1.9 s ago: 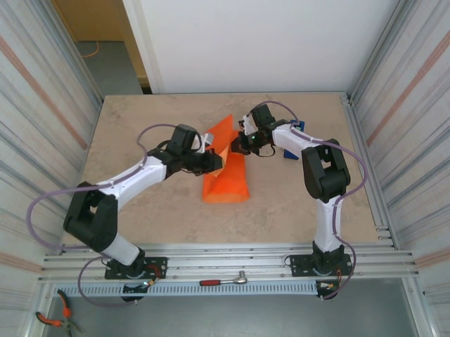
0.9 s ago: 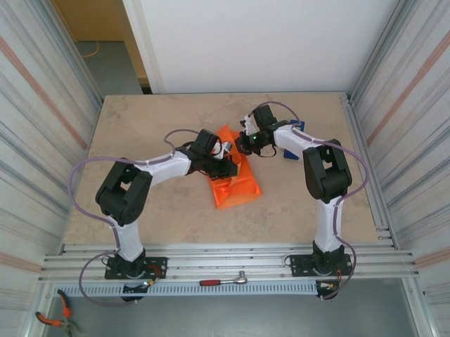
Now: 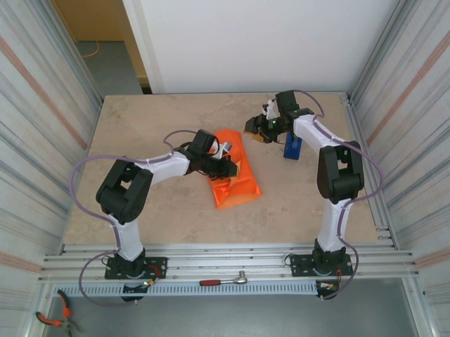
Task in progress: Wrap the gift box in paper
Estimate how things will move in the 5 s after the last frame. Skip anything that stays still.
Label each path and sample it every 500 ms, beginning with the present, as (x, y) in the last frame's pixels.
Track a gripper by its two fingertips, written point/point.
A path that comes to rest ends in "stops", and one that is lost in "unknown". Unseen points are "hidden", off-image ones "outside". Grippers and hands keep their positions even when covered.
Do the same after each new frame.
robot's left gripper: (238, 175)/(239, 175) (238, 175)/(239, 175) (238, 174)/(240, 173) (203, 148)/(210, 141) (203, 168)/(212, 161) (203, 173)/(215, 168) stops
robot's right gripper: (244, 131)/(252, 137) (231, 143)/(244, 150) (232, 152)/(244, 157) (235, 155)/(243, 159) (234, 155)/(241, 160) (234, 155)/(241, 160) (234, 155)/(240, 160) (233, 154)/(242, 159) (261, 132)/(270, 142) (307, 129)/(311, 137) (297, 136)/(300, 142)

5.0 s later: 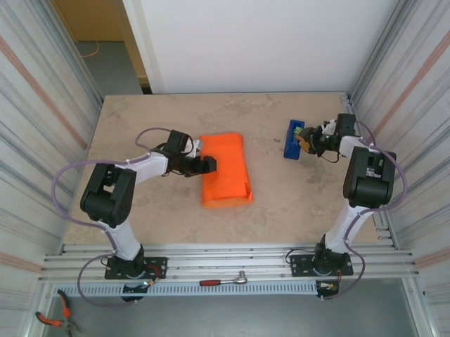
piece of clear tape: (295, 142) (295, 142) (295, 141) (296, 141) (294, 151) (290, 157) (281, 159) (249, 145) (241, 157) stops
robot's right gripper: (297, 136)/(300, 142) (296, 139)/(298, 143) (296, 141)/(296, 141) (298, 136)/(298, 137) (295, 151)/(295, 151) (294, 153)/(294, 153) (283, 160)/(283, 160) (248, 143)/(248, 143) (240, 157)/(240, 157) (242, 160)/(242, 160) (240, 160)/(245, 160)

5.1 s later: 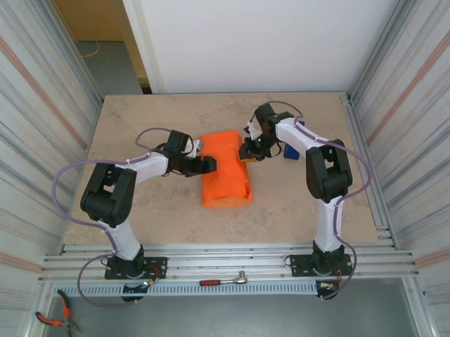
robot's left gripper: (202, 172)/(216, 170) (202, 172)/(216, 170) (202, 172)/(216, 170) (203, 172)/(216, 170) (202, 171)/(215, 168) (189, 156)/(203, 150) (207, 156)/(218, 151) (197, 149)/(210, 143) (194, 159)/(206, 151) (202, 183)/(216, 180) (194, 184)/(213, 182)
robot's right gripper: (240, 160)/(245, 160) (241, 158)/(249, 159) (247, 157)/(250, 158) (246, 165)/(246, 165) (252, 168)/(255, 169) (246, 146)/(259, 153) (236, 145)/(247, 151) (251, 140)/(264, 149) (243, 175)/(259, 180) (240, 178)/(257, 182) (245, 176)/(261, 181)

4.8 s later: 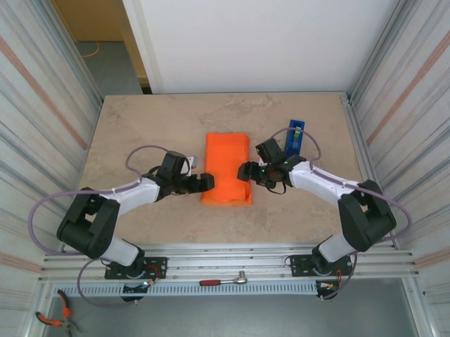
robot's left gripper: (197, 186)/(213, 184) (191, 173)/(210, 171) (183, 170)/(204, 165) (182, 170)/(202, 165) (182, 169)/(202, 165) (182, 170)/(202, 165) (183, 170)/(203, 166) stops
robot's right gripper: (241, 175)/(258, 180) (235, 190)/(252, 197) (221, 190)/(236, 204) (218, 182)/(230, 198) (220, 183)/(230, 198) (222, 181)/(230, 193) (222, 181)/(230, 192) (226, 182)/(234, 191) (232, 183)/(241, 194) (235, 182)/(241, 190) (236, 184)/(239, 189)

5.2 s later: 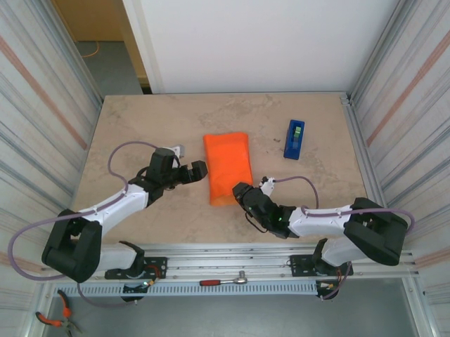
piece of clear tape: (248, 157) (248, 157) (248, 153) (249, 148) (249, 147) (249, 148) (249, 152) (248, 155) stops
robot's left gripper: (186, 172)/(205, 168) (186, 172)/(205, 168) (186, 172)/(205, 168) (187, 177)/(205, 174) (191, 180)/(209, 174) (203, 168)/(220, 161) (209, 158)/(225, 152) (199, 156)/(213, 151) (200, 185)/(214, 181) (200, 183)/(215, 179) (200, 186)/(218, 186)
robot's right gripper: (236, 185)/(239, 189) (235, 187)/(236, 188) (232, 174)/(240, 183) (258, 170)/(265, 180) (275, 155)/(282, 165) (262, 152)/(267, 159) (252, 162)/(257, 168) (262, 169)/(267, 173) (262, 193)/(263, 193) (260, 184)/(267, 187) (241, 174)/(260, 180)

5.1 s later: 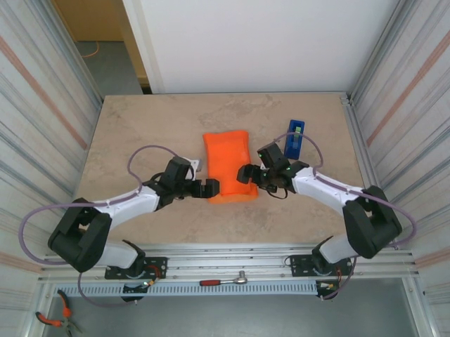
robot's left gripper: (199, 185)/(218, 187) (197, 188)/(218, 190) (196, 187)/(218, 189) (193, 186)/(216, 188) (192, 185)/(215, 188) (193, 185)/(216, 188) (194, 177)/(218, 179) (190, 150)/(209, 144) (203, 148)/(219, 143) (208, 147)/(218, 142) (201, 144)/(217, 138)
robot's right gripper: (241, 177)/(260, 183) (241, 182)/(259, 187) (247, 186)/(259, 189) (248, 188)/(253, 189) (248, 190)/(251, 191) (245, 189)/(256, 193) (245, 180)/(268, 189) (247, 143)/(265, 156) (236, 139)/(252, 150) (239, 142)/(245, 148) (238, 140)/(253, 152)

